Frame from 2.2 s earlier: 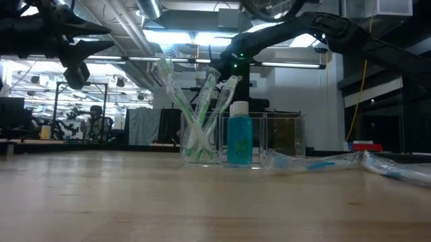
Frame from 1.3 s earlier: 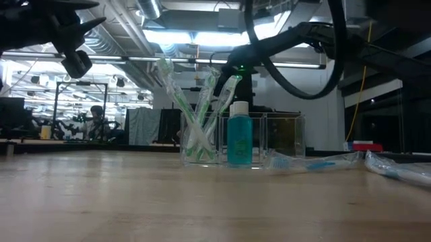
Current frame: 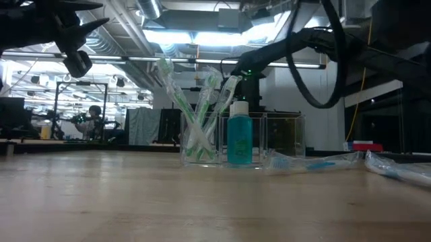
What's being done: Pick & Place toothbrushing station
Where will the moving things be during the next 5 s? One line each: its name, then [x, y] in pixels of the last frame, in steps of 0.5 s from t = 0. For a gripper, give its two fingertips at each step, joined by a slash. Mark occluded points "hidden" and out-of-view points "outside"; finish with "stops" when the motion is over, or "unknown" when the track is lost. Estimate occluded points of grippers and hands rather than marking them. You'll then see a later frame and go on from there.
wrapped blue toothbrush: hidden hidden hidden hidden hidden hidden hidden hidden [252, 27] [264, 39] [285, 79]
robot's left gripper: [107, 18]/[102, 6] [108, 20]/[103, 8] [108, 20]/[103, 8] [108, 20]/[103, 8] [107, 18]/[101, 6] outside outside outside outside outside outside
robot's right gripper: [248, 143]/[257, 144] [256, 146]/[265, 147] [255, 152]/[264, 153] [261, 152]/[262, 152] [259, 127]/[259, 127] [254, 52]/[254, 52] outside outside outside [279, 4]/[279, 4] [302, 48]/[302, 48]

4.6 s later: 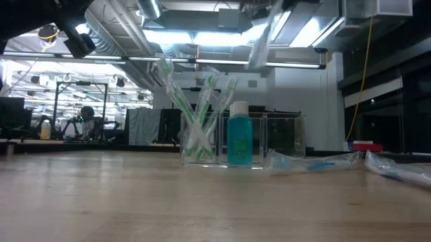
wrapped blue toothbrush: [266, 30] [290, 91] [279, 112] [284, 120] stops
robot's right gripper: [284, 8]/[284, 8] [304, 53]/[304, 53] [294, 69]/[295, 69] [292, 54]/[306, 55] outside outside [265, 59]/[250, 64] [264, 136]/[252, 134] [268, 155]/[257, 151] [274, 174]/[262, 169] [241, 130]/[233, 126]

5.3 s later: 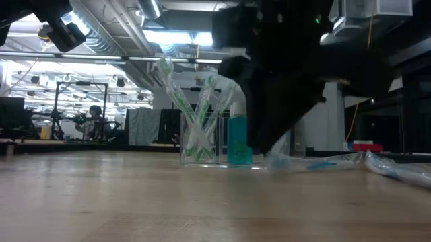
wrapped blue toothbrush: [315, 163] [315, 163] [315, 161] [298, 126] [280, 75] [263, 47] [257, 59] [268, 91] [269, 109] stops
robot's right gripper: [259, 150]/[250, 145] [265, 165]/[256, 160] [267, 170]/[266, 169] [215, 84]/[215, 84] outside outside [239, 2]/[239, 2] [250, 40]/[251, 40] [248, 36]/[252, 35] outside outside

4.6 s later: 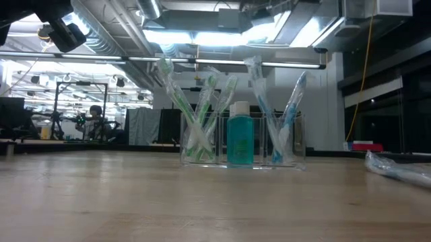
wrapped blue toothbrush: [405, 170] [405, 170] [405, 170] [405, 170] [405, 170] [405, 170] [405, 170] [405, 170] [404, 168] [404, 167] [374, 166]
robot's right gripper: outside outside outside [421, 24]/outside [390, 94]/[401, 97] [369, 117]/[381, 121] [373, 149]/[399, 154] [354, 153]/[377, 159] [361, 156]/[384, 161] [376, 163]/[383, 165] [359, 163]/[359, 163]

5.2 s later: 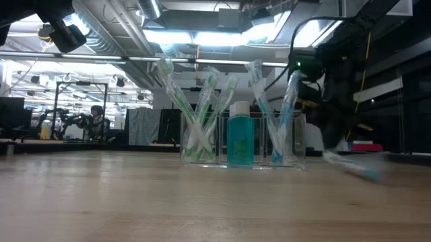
clear three-compartment organizer: [242, 140] [242, 140] [242, 140] [242, 140] [242, 140] [242, 140] [242, 140] [242, 140] [260, 141] stops
wrapped blue toothbrush: [267, 112] [267, 112] [267, 112] [267, 112] [267, 112] [267, 113] [267, 115] [267, 116] [265, 121] stops
wrapped blue toothbrush: [355, 165] [296, 133] [275, 66] [273, 51] [276, 50] [280, 56] [286, 91] [285, 104] [287, 113] stops
wrapped green toothbrush: [186, 110] [186, 110] [186, 110] [186, 110] [186, 110] [186, 110] [186, 110] [186, 110] [237, 108] stops
wrapped green toothbrush: [201, 114] [201, 114] [201, 114] [201, 114] [201, 114] [201, 114] [201, 114] [201, 114] [235, 113] stops
wrapped green toothbrush: [215, 118] [215, 118] [215, 118] [215, 118] [215, 118] [215, 118] [215, 118] [215, 118] [240, 118] stops
blue mouthwash bottle: [240, 134] [240, 134] [240, 134] [240, 134] [240, 134] [240, 134] [240, 134] [240, 134] [278, 137] stops
blue mouthwash bottle: [237, 134] [237, 134] [237, 134] [237, 134] [237, 134] [237, 134] [237, 134] [237, 134] [264, 137] stops
robot's right gripper: [332, 154]/[332, 154] [302, 108]/[302, 108] [283, 34]/[283, 34] outside outside outside [287, 35]/[287, 35] [285, 55]/[285, 55] [285, 61]/[290, 70] [279, 5]/[285, 19] [308, 66]/[308, 67]

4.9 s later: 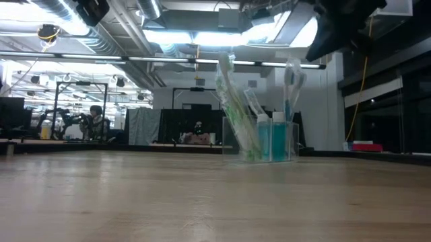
clear three-compartment organizer: [261, 141] [259, 141] [258, 141] [251, 140] [221, 139] [214, 139] stops
wrapped blue toothbrush: [290, 112] [289, 111] [289, 111] [285, 110] [265, 103] [260, 101] [260, 101] [259, 94] [257, 86] stops
wrapped blue toothbrush: [265, 122] [264, 122] [264, 122] [261, 121] [246, 118] [242, 117] [242, 117] [249, 115] [255, 114] stops
wrapped blue toothbrush: [288, 112] [288, 111] [287, 111] [281, 110] [252, 104] [246, 103] [246, 103] [243, 98] [240, 92] stops
wrapped green toothbrush: [238, 108] [236, 108] [234, 108] [222, 106] [166, 101] [154, 100] [154, 100] [148, 101] stops
wrapped green toothbrush: [236, 113] [235, 113] [233, 113] [223, 113] [179, 111] [170, 110] [170, 110] [170, 110] [173, 110] stops
wrapped green toothbrush: [241, 118] [240, 118] [238, 118] [230, 118] [192, 115] [184, 115] stops
blue mouthwash bottle: [278, 137] [277, 137] [276, 137] [268, 136] [235, 134] [229, 133] [229, 133] [226, 132] stops
blue mouthwash bottle: [264, 138] [263, 138] [262, 137] [254, 137] [220, 136] [213, 136] [213, 136] stops
robot's left gripper: outside outside outside outside outside outside outside outside outside [12, 54]/[7, 48] [64, 91]/[64, 91]
robot's right gripper: [308, 59]/[310, 60] [307, 97]/[307, 97] [300, 125]/[300, 125] [288, 134]/[288, 134] [276, 117]/[276, 117] [270, 120]/[270, 120] [259, 119]/[259, 119] [251, 136]/[251, 136] [263, 122]/[263, 122] [297, 62]/[297, 62] [313, 100]/[313, 100]

